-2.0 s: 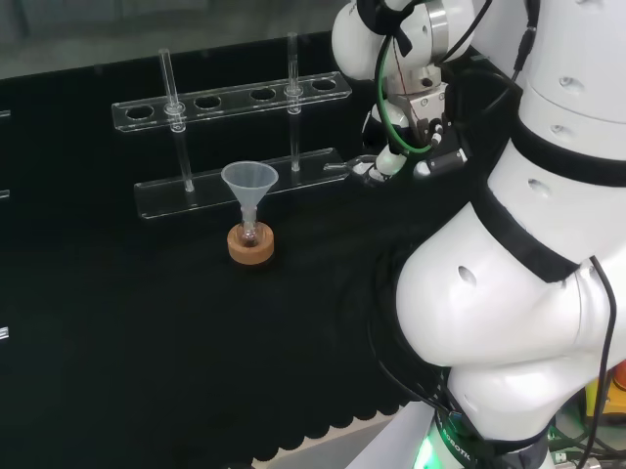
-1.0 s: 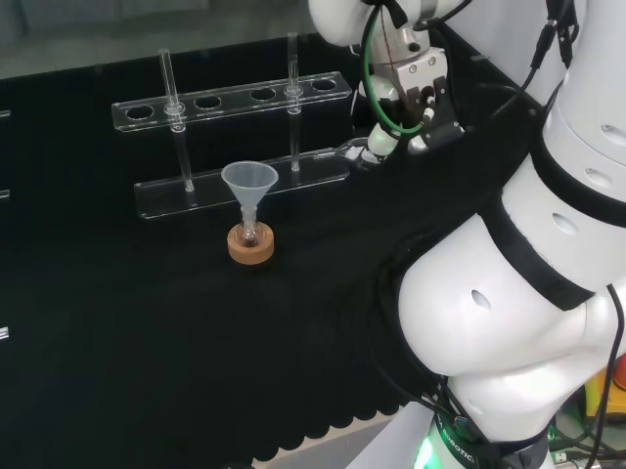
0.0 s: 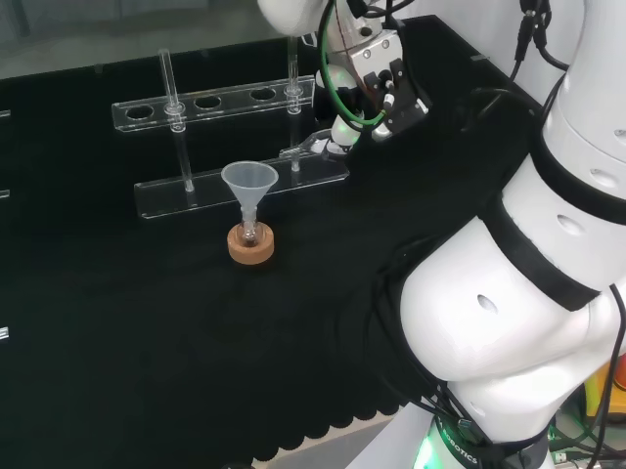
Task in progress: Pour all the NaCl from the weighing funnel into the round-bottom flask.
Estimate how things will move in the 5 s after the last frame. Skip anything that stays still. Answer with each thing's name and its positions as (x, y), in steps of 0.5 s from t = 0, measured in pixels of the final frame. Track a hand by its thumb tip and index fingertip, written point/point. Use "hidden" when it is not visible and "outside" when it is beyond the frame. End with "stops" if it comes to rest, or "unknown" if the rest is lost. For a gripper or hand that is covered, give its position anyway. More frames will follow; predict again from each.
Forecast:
glass weighing funnel: (312, 146) (299, 147) (295, 149) (293, 151) (291, 150) (281, 145) (271, 127) (281, 136) (291, 150) (285, 153) (282, 155)
five-fingered robot hand: (332, 152)/(327, 132) (320, 152)/(314, 132) (317, 155)/(310, 134) (314, 156)/(306, 135) (311, 154)/(302, 133) (302, 149)/(293, 127) (293, 131)/(283, 111) (304, 139)/(293, 119) (314, 152)/(301, 131) (307, 154)/(294, 132) (304, 155)/(290, 133)

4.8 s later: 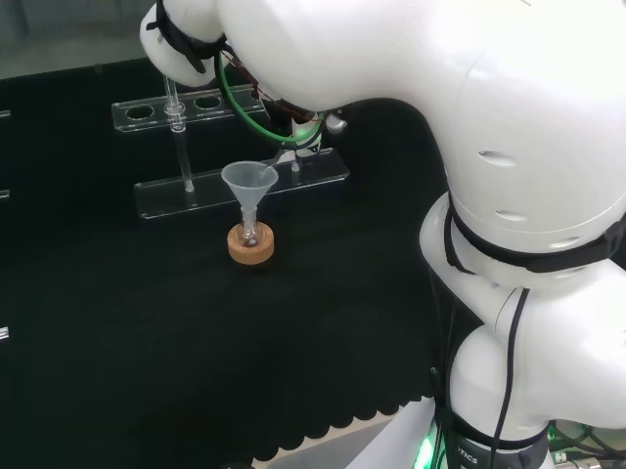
glass weighing funnel: (284, 154) (279, 156) (275, 159) (266, 163) hidden hidden hidden hidden hidden hidden hidden
five-fingered robot hand: (305, 154)/(291, 133) (302, 155)/(287, 134) (296, 155)/(281, 136) (288, 157)/(272, 139) (284, 158)/(268, 140) (281, 158)/(264, 141) (278, 158)/(260, 143) (274, 158)/(255, 144) (270, 159)/(250, 146) stops

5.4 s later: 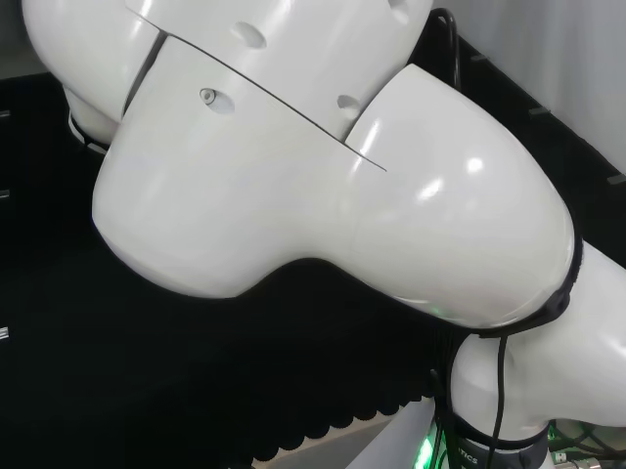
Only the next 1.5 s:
five-fingered robot hand: (268, 156)/(247, 145) (271, 143)/(251, 131) (277, 127)/(258, 114) (289, 108)/(271, 93)

